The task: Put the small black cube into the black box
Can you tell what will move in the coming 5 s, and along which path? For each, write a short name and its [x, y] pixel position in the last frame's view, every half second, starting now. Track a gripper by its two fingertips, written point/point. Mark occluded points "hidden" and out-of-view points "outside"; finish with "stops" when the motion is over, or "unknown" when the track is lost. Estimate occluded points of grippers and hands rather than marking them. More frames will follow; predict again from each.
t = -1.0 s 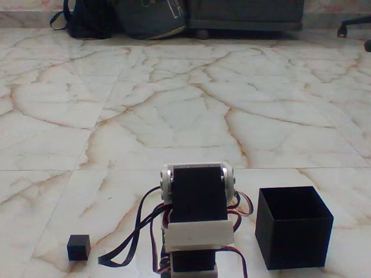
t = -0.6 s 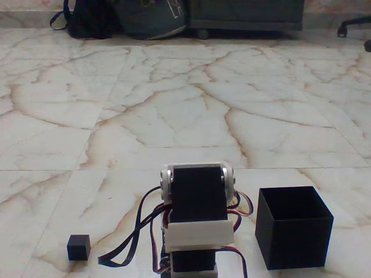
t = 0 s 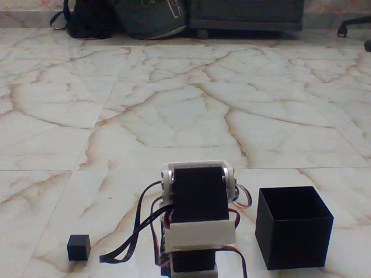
small black cube: [79, 248] [79, 248] [79, 248] [75, 251] [77, 251] [106, 241] [199, 190] [280, 184] hidden hidden hidden
gripper: outside [111, 239]/[112, 235] [75, 256]/[76, 251] [82, 255]/[84, 250] [78, 269]/[80, 263] [90, 254]/[91, 252] [190, 184]/[190, 182] [289, 198]/[290, 195] [253, 182]/[255, 177] [190, 269]/[191, 264] outside

